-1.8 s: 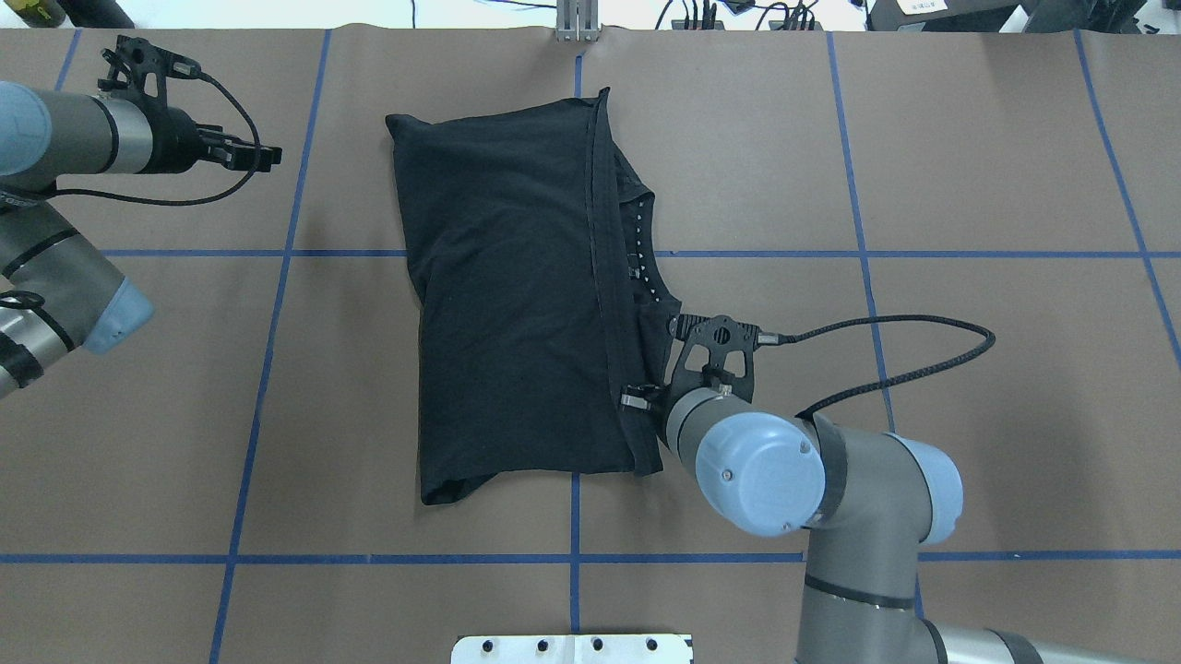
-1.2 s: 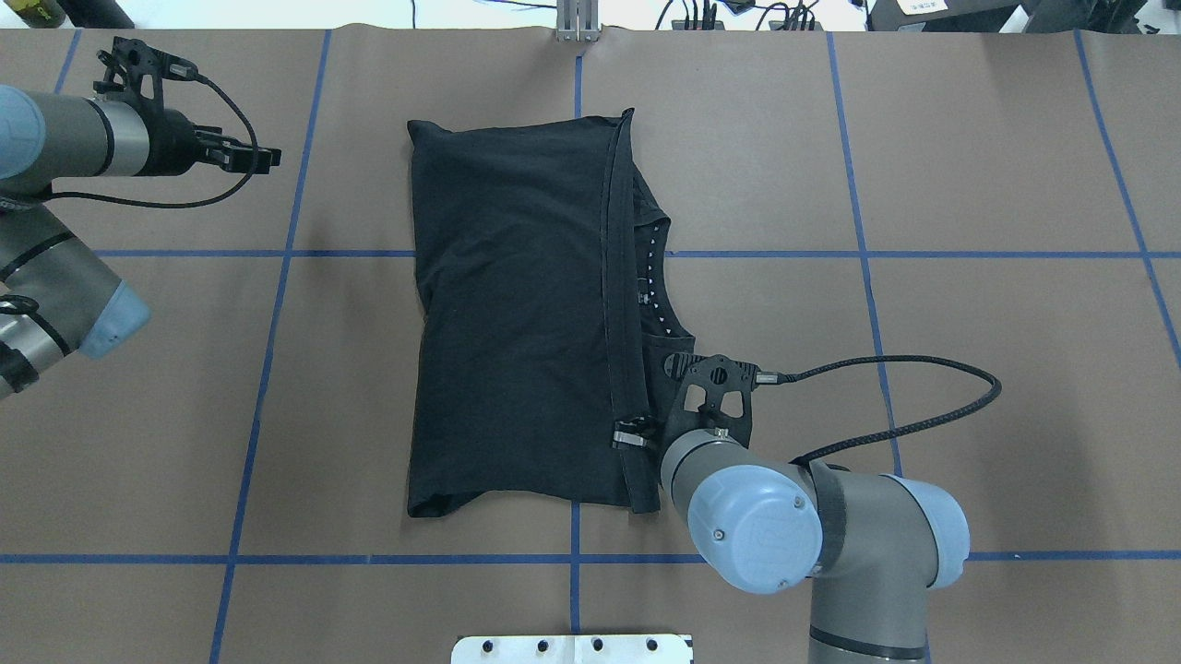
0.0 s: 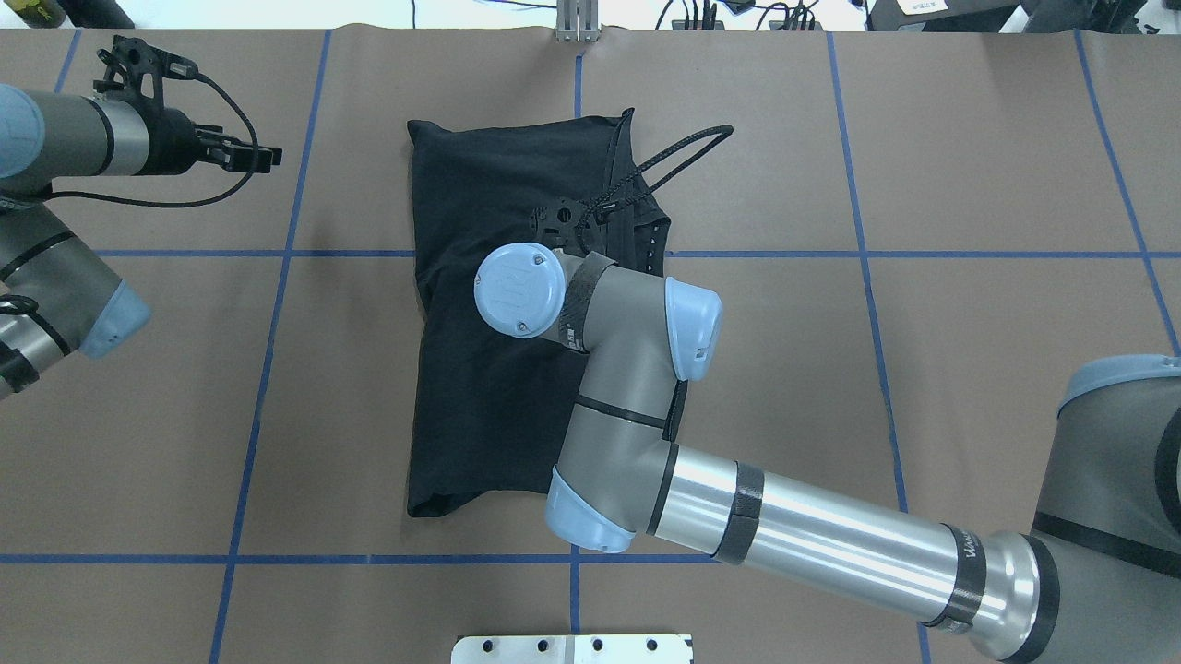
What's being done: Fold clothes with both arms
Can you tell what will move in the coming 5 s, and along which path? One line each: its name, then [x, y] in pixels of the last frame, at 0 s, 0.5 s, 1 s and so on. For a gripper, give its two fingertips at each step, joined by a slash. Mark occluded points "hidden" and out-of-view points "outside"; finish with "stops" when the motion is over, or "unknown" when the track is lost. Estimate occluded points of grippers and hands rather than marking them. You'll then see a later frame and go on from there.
robot's right gripper: [584, 306]/[648, 297] [600, 308]/[662, 297] [607, 305]/[669, 293] [643, 299]/[704, 281] [723, 311]/[788, 290] [674, 298]/[744, 281] [599, 287]/[664, 278] [617, 308]/[679, 298] [621, 318]/[683, 307] [641, 320]/[701, 306] [713, 332]/[776, 315]

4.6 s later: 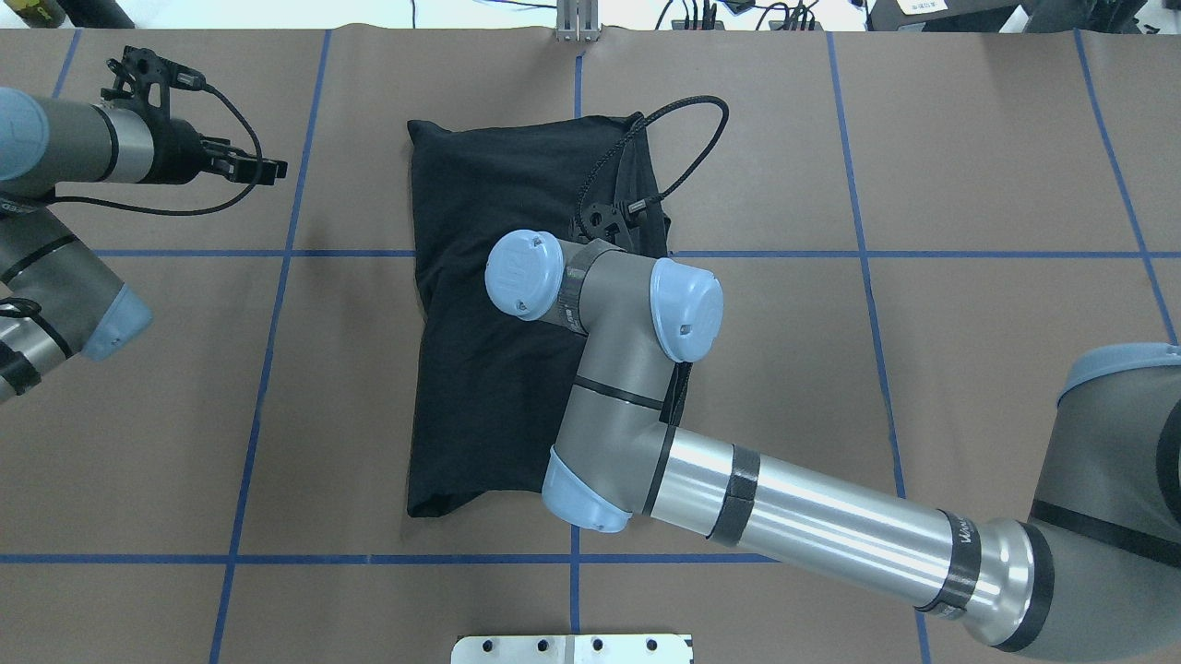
robot's left gripper: [233, 148]/[286, 170] [233, 148]/[286, 169] [237, 148]/[290, 165] [280, 226]/[336, 225] [365, 396]/[432, 387] [358, 487]/[425, 474] [394, 492]/[444, 480] [407, 494]/[445, 485] [430, 489]/[431, 489] stops
robot's right gripper: [646, 320]/[706, 306] [723, 334]/[787, 316] [686, 325]/[761, 312] [660, 356]/[738, 360] [664, 376]/[739, 382] [679, 379]/[753, 385] [679, 381]/[752, 387] [678, 382]/[751, 388] [668, 402]/[741, 407] [660, 409]/[724, 422] [663, 391]/[712, 399]

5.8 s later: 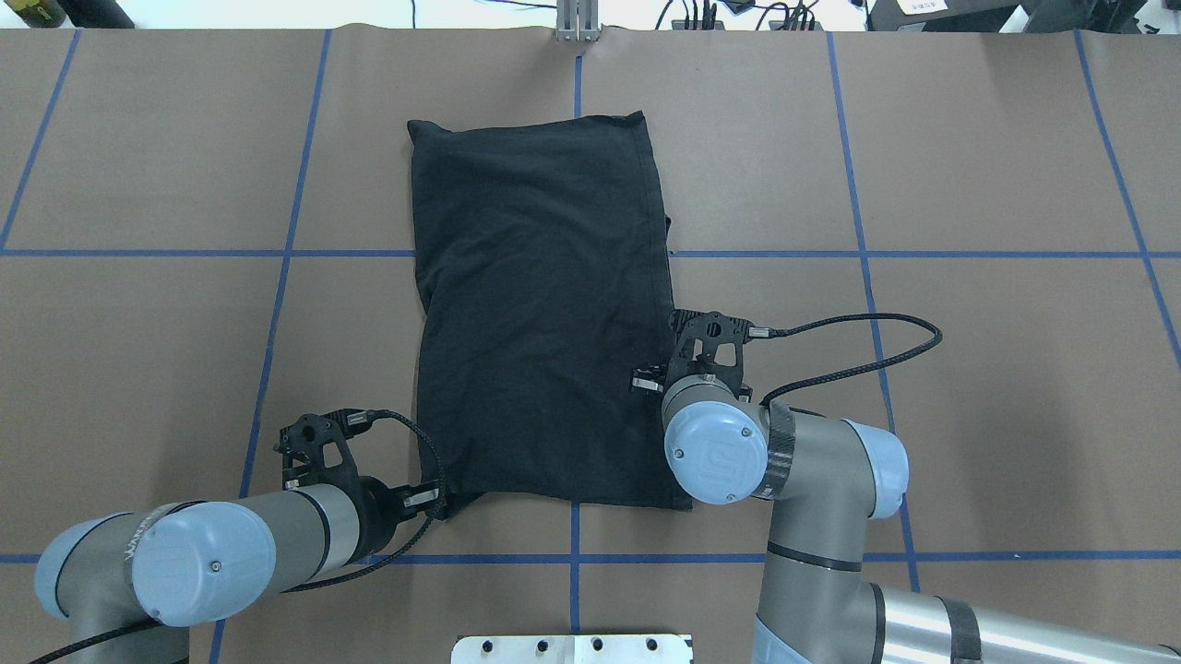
black shirt: [544, 314] [544, 314] [545, 315] [555, 337] [566, 358] [578, 379] [576, 324] [571, 299] [576, 283] [576, 269] [576, 256]
robot's left gripper: [434, 493]/[435, 492] [434, 493]/[436, 493] [437, 493]/[438, 493] [446, 496]/[448, 495] [437, 535]/[439, 534] [454, 487]/[455, 487] [463, 366]/[464, 366] [446, 241]/[448, 241] [471, 194]/[472, 194] [487, 170]/[488, 170] [467, 151]/[469, 151]
robot's right gripper: [664, 369]/[701, 375] [666, 369]/[679, 371] [667, 368]/[670, 369] [669, 391]/[672, 392] [688, 454]/[691, 454] [676, 407]/[679, 407] [669, 339]/[672, 339] [684, 295]/[687, 296] [691, 265]/[694, 266] [687, 252]/[690, 253] [694, 251]/[698, 252]

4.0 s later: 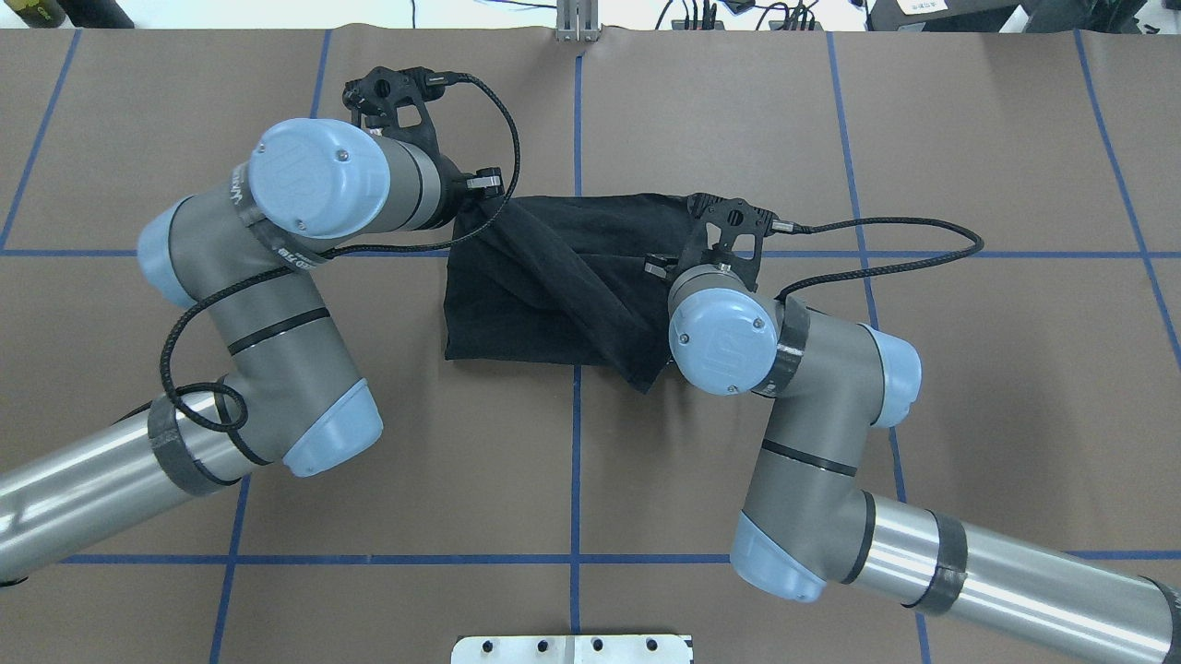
black shirt: [576, 282] [576, 269] [576, 256] [576, 256] [576, 253] stops
robot's left gripper: [472, 193]/[473, 193] [487, 170]/[488, 170] [467, 151]/[469, 151] [418, 133]/[467, 133] [346, 140]/[407, 149] [333, 147]/[393, 157] [327, 146]/[387, 155] [326, 146]/[386, 155] [321, 150]/[381, 158] [308, 161]/[368, 168] [267, 171]/[332, 183]
robot's right gripper: [691, 264]/[694, 265] [688, 252]/[690, 253] [694, 250]/[698, 251] [642, 209]/[695, 219] [571, 247]/[641, 251] [542, 257]/[605, 245] [563, 266]/[618, 244] [591, 240]/[626, 218] [636, 161]/[663, 142] [616, 132]/[664, 104] [650, 138]/[716, 114]

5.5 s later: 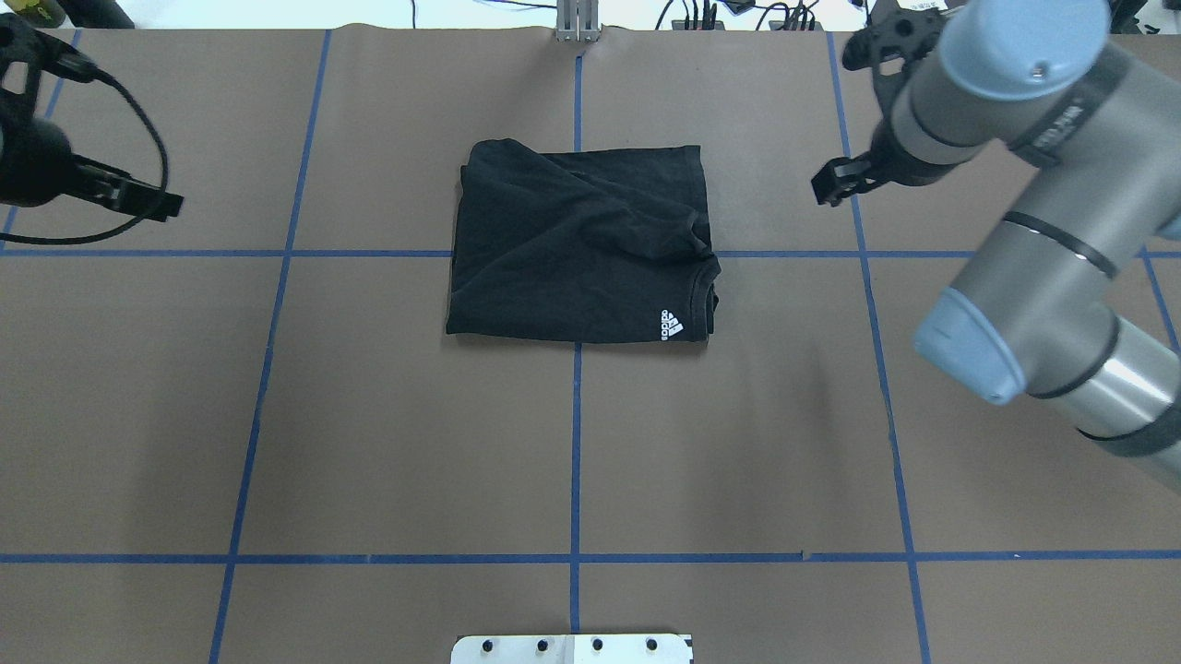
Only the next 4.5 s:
robot's left gripper: [92, 170]/[169, 204] outside outside outside outside outside outside outside outside outside
robot's right gripper: [842, 201]/[921, 177] [1078, 250]/[1160, 214] outside outside outside outside stops

